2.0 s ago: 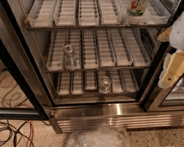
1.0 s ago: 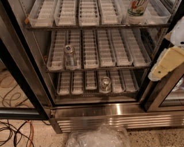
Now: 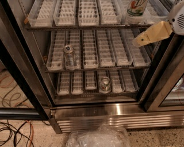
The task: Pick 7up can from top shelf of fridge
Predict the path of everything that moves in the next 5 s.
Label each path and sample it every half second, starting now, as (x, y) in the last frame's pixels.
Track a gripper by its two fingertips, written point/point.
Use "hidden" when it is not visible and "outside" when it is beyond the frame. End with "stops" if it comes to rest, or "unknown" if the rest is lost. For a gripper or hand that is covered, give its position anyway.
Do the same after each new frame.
robot gripper with yellow fingers: (134, 43)/(145, 36) (131, 34)/(142, 28) (128, 26)/(139, 21) (124, 17)/(136, 13) (120, 6)/(133, 4) (120, 3)/(134, 1) (118, 1)/(133, 0) (114, 1)/(131, 0) (111, 3)/(128, 1) (109, 7)/(129, 4) (107, 11)/(129, 6)

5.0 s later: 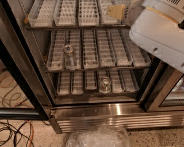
white and green 7up can: hidden hidden hidden hidden hidden hidden hidden hidden hidden (140, 2) (145, 1)
robot gripper with yellow fingers: (107, 11)/(129, 6) (110, 10)/(133, 6) (110, 9)/(133, 6) (113, 5)/(137, 3) (116, 1)/(141, 1) (116, 2)/(141, 1) (118, 3)/(143, 2) (124, 3)/(143, 3) (128, 1)/(145, 1) (129, 0)/(145, 0) outside

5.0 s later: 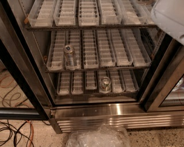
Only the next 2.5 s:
white and green 7up can: (145, 1) (153, 5) (162, 10) (162, 16) (148, 24) (133, 32)
robot gripper with yellow fingers: outside outside outside (144, 12)/(164, 6) (131, 23)/(152, 12) (118, 34)/(140, 18)

